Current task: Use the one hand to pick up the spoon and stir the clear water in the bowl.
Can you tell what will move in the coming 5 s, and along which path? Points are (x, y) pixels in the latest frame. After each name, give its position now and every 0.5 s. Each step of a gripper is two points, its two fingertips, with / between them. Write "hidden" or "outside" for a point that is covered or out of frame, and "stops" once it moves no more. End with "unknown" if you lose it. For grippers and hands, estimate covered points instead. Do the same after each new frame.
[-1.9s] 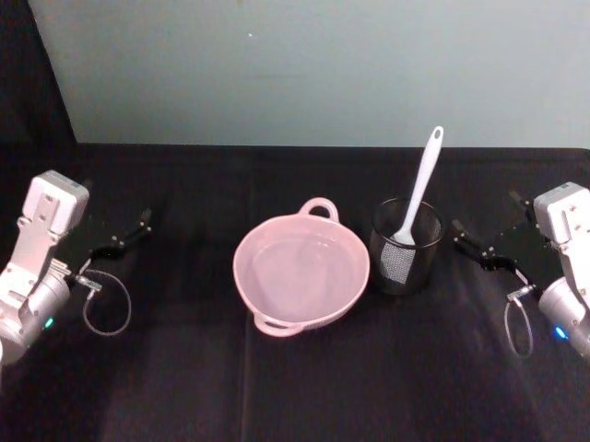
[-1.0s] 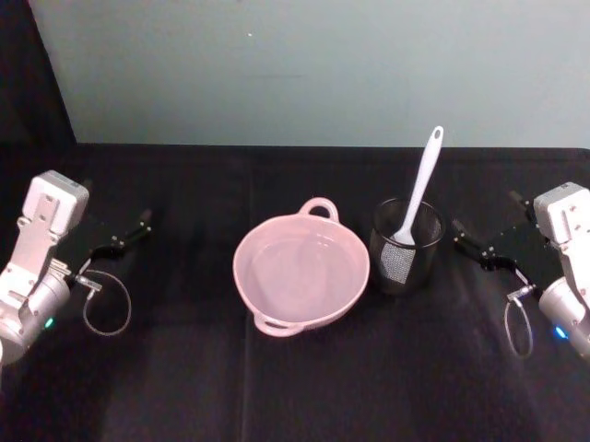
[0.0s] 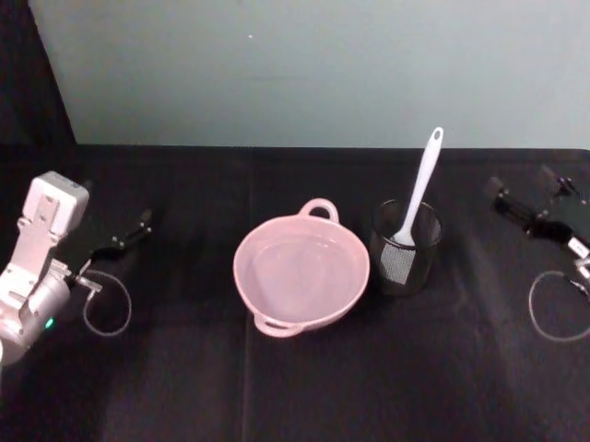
white silicone spatula: (413, 210) (413, 210) (413, 210) (412, 210) (410, 210) (409, 209) (411, 204) (423, 182) (424, 138) (374, 130) (316, 196)
robot's right gripper: (489, 182)/(537, 171) (444, 164)/(472, 172) (416, 154)/(444, 162) (408, 149)/(435, 156) (411, 150)/(431, 155) (419, 152)/(426, 154) (422, 153)/(426, 154) (429, 132)/(434, 130) (440, 81)/(446, 77) (367, 58)/(372, 53) (312, 151)/(316, 146)

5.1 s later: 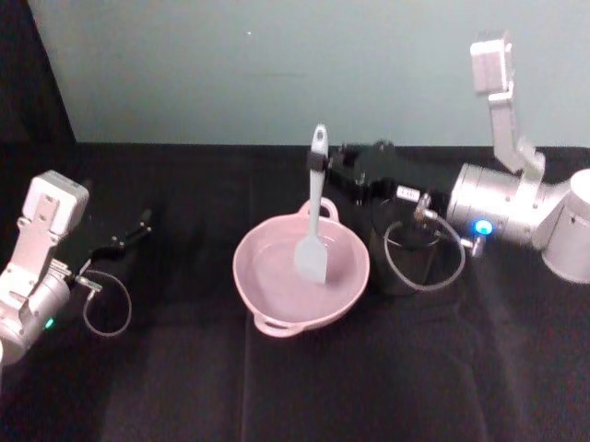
white silicone spatula: (314, 209) (277, 227) (278, 192) (301, 206) (284, 231) (259, 213) (288, 185) (311, 206) (278, 233) (292, 220) (305, 208)
robot's right gripper: (309, 163)/(313, 158) (273, 180)/(276, 176) (268, 147)/(273, 143) (299, 156)/(304, 151) (273, 186)/(277, 181) (242, 168)/(247, 164) (275, 140)/(281, 135) (297, 159)/(302, 154) (264, 183)/(269, 178) (247, 151)/(252, 147) (283, 128)/(289, 124)

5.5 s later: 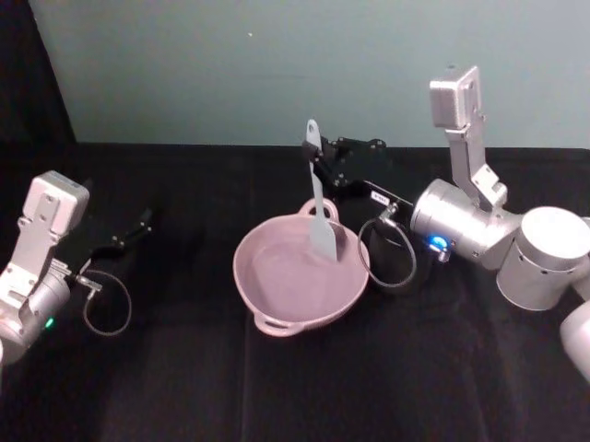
white silicone spatula: (319, 195) (281, 231) (277, 209) (300, 200) (306, 221) (275, 229) (283, 200) (299, 217) (308, 227) (283, 211) (296, 193)
robot's right gripper: (304, 151)/(310, 146) (267, 185)/(272, 179) (260, 160)/(266, 155) (297, 149)/(303, 145) (298, 180)/(304, 175) (257, 182)/(262, 178) (281, 143)/(287, 140) (321, 151)/(327, 147) (292, 186)/(298, 182) (253, 177)/(259, 172) (286, 143)/(292, 139)

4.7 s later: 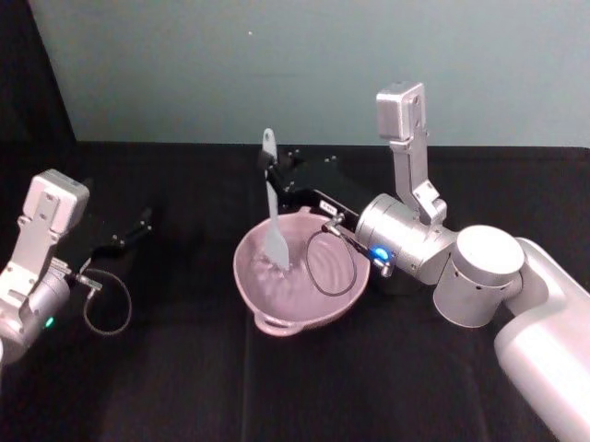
white silicone spatula: (273, 204) (308, 194) (316, 217) (283, 231) (301, 215) (320, 200) (300, 207) (270, 219) (290, 216) (324, 208) (289, 231)
robot's right gripper: (262, 158)/(269, 154) (302, 143)/(309, 139) (307, 173)/(314, 168) (258, 187)/(264, 182) (266, 147)/(272, 143) (308, 143)/(315, 139) (286, 193)/(292, 189) (253, 185)/(259, 181) (282, 148)/(289, 144) (312, 163)/(319, 159) (276, 185)/(282, 180)

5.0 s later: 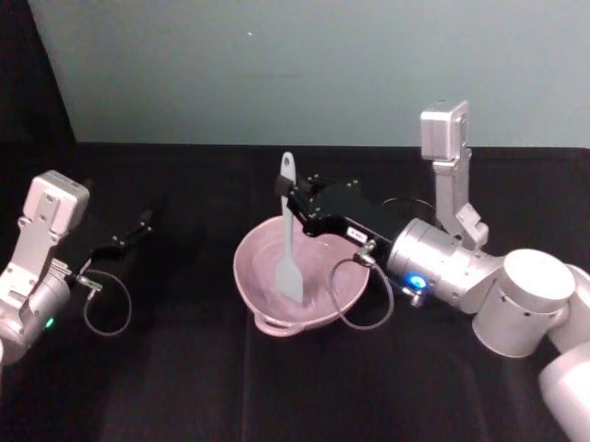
white silicone spatula: (289, 231) (286, 205) (327, 187) (361, 152) (396, 149) (432, 155) (421, 181) (418, 197) (416, 205) (413, 211) (411, 214)
robot's right gripper: (276, 185)/(282, 180) (278, 159)/(285, 155) (325, 139)/(332, 136) (370, 91)/(377, 90) (436, 64)/(441, 65) (455, 95)/(460, 96) (437, 123)/(442, 124) (434, 139)/(438, 139) (435, 147)/(439, 147) (427, 155)/(432, 156) (427, 157)/(431, 157)

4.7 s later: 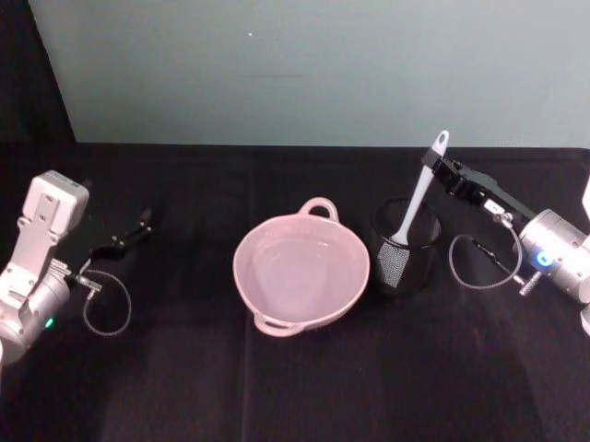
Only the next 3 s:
robot's right gripper: (427, 157)/(431, 158) (424, 156)/(432, 157) (415, 154)/(437, 156) (410, 160)/(442, 160) (407, 176)/(447, 162) (433, 191)/(481, 166) (481, 201)/(533, 183)

